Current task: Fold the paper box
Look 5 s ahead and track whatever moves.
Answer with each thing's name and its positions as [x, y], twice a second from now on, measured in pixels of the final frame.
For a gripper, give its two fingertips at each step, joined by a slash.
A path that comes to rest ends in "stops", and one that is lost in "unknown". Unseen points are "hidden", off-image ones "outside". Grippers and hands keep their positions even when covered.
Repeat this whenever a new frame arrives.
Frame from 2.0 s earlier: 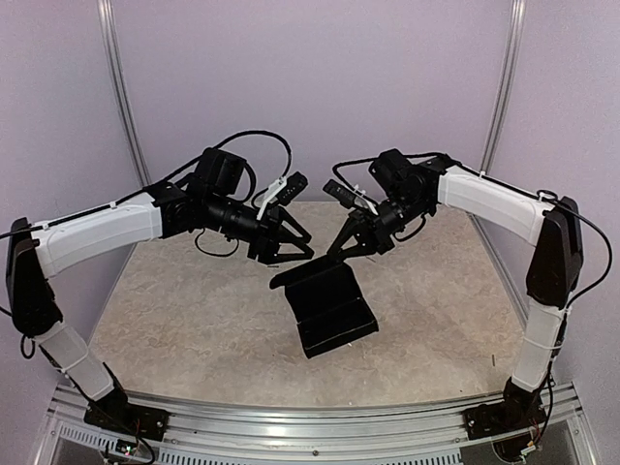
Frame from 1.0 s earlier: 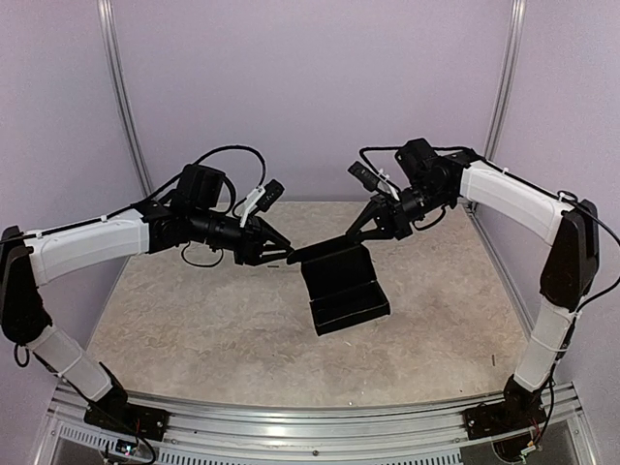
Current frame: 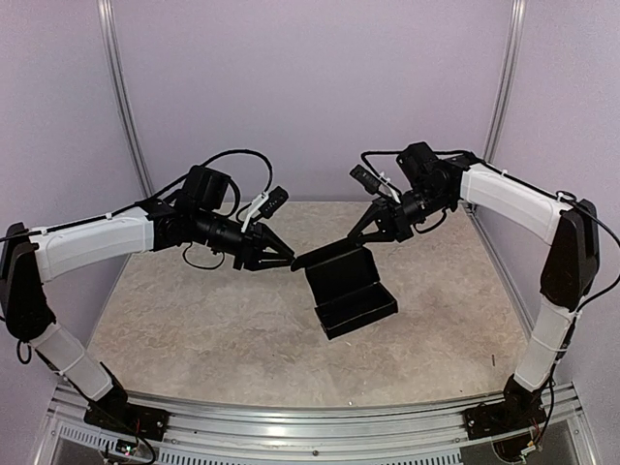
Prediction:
black paper box: [348, 288] [347, 288] [346, 288] [344, 292] [342, 298] [340, 301] [340, 300] [340, 303] [344, 307] [335, 286] [336, 285]
robot's left gripper: [293, 256]/[294, 262] [295, 258]/[295, 263] [314, 243]/[318, 252] [322, 262]/[322, 262] [322, 276]/[323, 276] [320, 269]/[321, 270] [321, 268]/[321, 269] [319, 264]/[321, 271] [267, 230]/[275, 242] [293, 241]/[301, 248] [310, 243]/[310, 243]
robot's right gripper: [352, 238]/[351, 238] [352, 239]/[352, 239] [352, 240]/[352, 239] [361, 241]/[358, 233] [358, 253]/[355, 240] [351, 264]/[349, 259] [349, 262]/[348, 256] [348, 261]/[348, 260] [356, 268]/[356, 268] [355, 248]/[355, 248] [355, 248]/[354, 244]

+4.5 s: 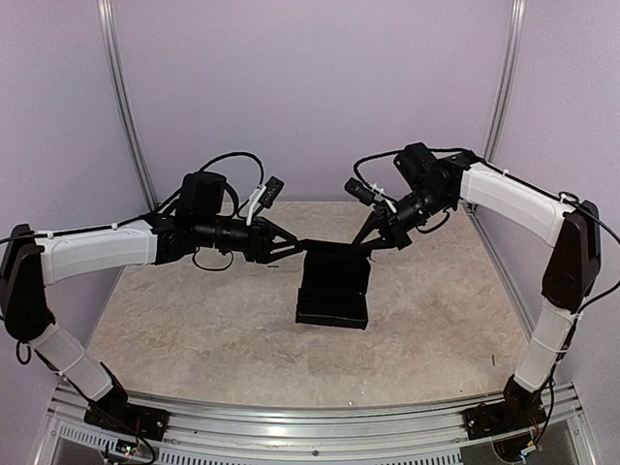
black paper box: [334, 285] [336, 286] [337, 296] [335, 300] stops
robot's left gripper: [296, 241]/[302, 247] [310, 244]/[310, 245] [314, 254]/[314, 255] [314, 256]/[315, 257] [314, 258]/[314, 259] [308, 250]/[313, 260] [289, 237]/[292, 243] [303, 254]/[304, 257] [293, 240]/[296, 245] [310, 259]/[312, 263] [302, 248]/[304, 253]
robot's right gripper: [355, 248]/[355, 247] [355, 249]/[354, 244] [348, 263]/[346, 259] [347, 267]/[346, 263] [347, 269]/[346, 266] stops

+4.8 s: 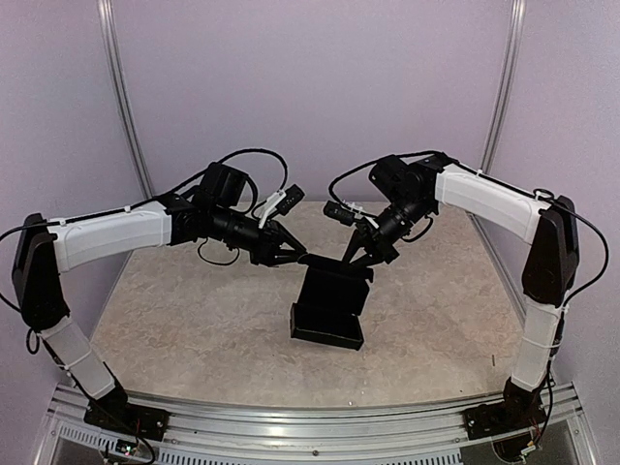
black paper box: [330, 302] [332, 304] [334, 306] [337, 308] [339, 311] [341, 315] [338, 312] [338, 310] [340, 308] [342, 307] [344, 305]
robot's left gripper: [304, 252]/[307, 257] [301, 252]/[303, 257] [306, 257]/[307, 262] [311, 260]/[311, 266] [315, 264]/[315, 269] [321, 269]/[320, 272] [326, 273]/[326, 275] [328, 270]/[328, 272] [286, 241]/[292, 257] [276, 278]/[290, 284] [286, 287]/[301, 290]
robot's right gripper: [343, 269]/[343, 269] [343, 269]/[343, 269] [345, 272]/[345, 272] [347, 274]/[347, 274] [349, 277]/[348, 276] [351, 280]/[351, 280] [350, 278]/[350, 278] [351, 276]/[350, 275] [348, 274]/[348, 274] [351, 280]/[352, 280] [352, 281]/[352, 281]

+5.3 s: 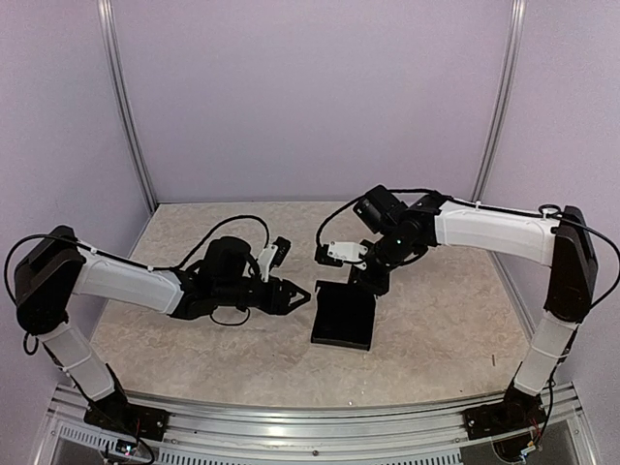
black paper box: [344, 316] [348, 333] [353, 334] [354, 338] [353, 346] [353, 346] [351, 337] [346, 319] [346, 322] [341, 333] [330, 349]
robot's left gripper: [296, 292]/[309, 297] [291, 307]/[304, 314] [316, 303]/[330, 311] [320, 318]/[324, 320] [328, 320]/[334, 324] [326, 321]/[335, 330] [343, 311]/[343, 312] [334, 288]/[334, 289] [332, 296]/[332, 296] [329, 307]/[330, 307] [320, 321]/[320, 322]
robot's right gripper: [349, 289]/[350, 289] [354, 307]/[355, 291] [397, 293]/[396, 271] [390, 319]/[386, 298] [384, 340]/[379, 319] [389, 348]/[383, 323] [383, 342]/[379, 317] [371, 329]/[369, 307] [372, 332]/[369, 312] [369, 341]/[364, 319] [363, 357]/[356, 335]

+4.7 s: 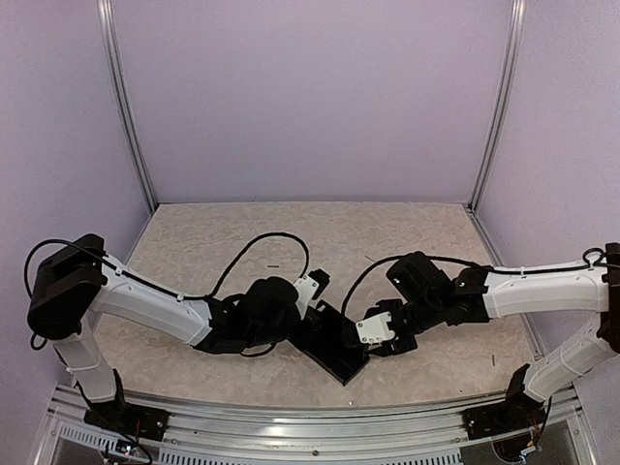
black paper box: [332, 344] [327, 354] [323, 359] [319, 357] [318, 358] [322, 360] [326, 362] [332, 360] [337, 358] [345, 353] [346, 343]
robot's left gripper: [322, 317]/[322, 317] [316, 327]/[317, 328] [292, 346]/[298, 352] [277, 357]/[290, 367] [264, 383]/[274, 386] [291, 371]/[300, 373] [295, 361]/[304, 364] [300, 357]/[308, 360] [297, 331]/[311, 342] [335, 307]/[342, 319] [339, 312]/[339, 312]
robot's right gripper: [366, 352]/[360, 330] [361, 363]/[352, 341] [359, 368]/[349, 347] [366, 365]/[355, 343] [368, 327]/[363, 311] [349, 351]/[342, 336] [346, 362]/[339, 346] [362, 349]/[355, 330] [376, 349]/[366, 321] [394, 329]/[389, 300] [388, 328]/[383, 299]

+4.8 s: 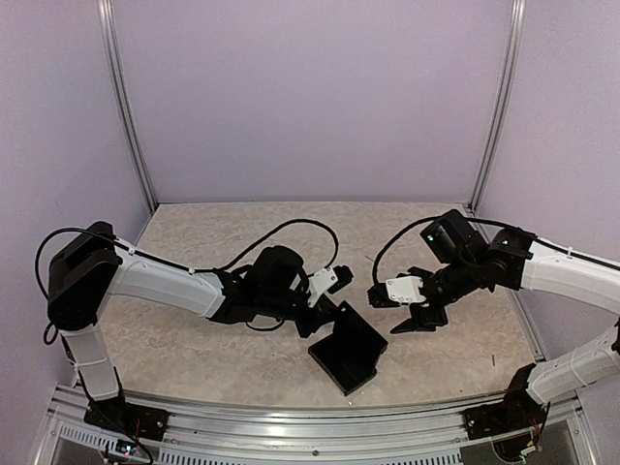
black paper box: [350, 349] [339, 330] [327, 312] [324, 305] [320, 310] [318, 310] [311, 317] [309, 327] [302, 335] [296, 337] [294, 337]
robot's left gripper: [341, 315]/[341, 316] [320, 289]/[320, 290] [313, 272]/[314, 272] [314, 275]/[315, 276] [310, 282]/[311, 282] [305, 281]/[306, 282] [300, 288]/[301, 288] [289, 313]/[291, 315] [272, 328]/[277, 331] [252, 314]/[266, 321] [298, 271]/[312, 275]
robot's right gripper: [393, 331]/[387, 302] [371, 323]/[367, 295] [359, 311]/[357, 285] [354, 307]/[353, 286] [346, 315]/[343, 294] [339, 308]/[338, 289] [333, 317]/[331, 298] [327, 340]/[321, 318] [325, 360]/[316, 336] [325, 368]/[315, 346] [328, 368]/[317, 346]

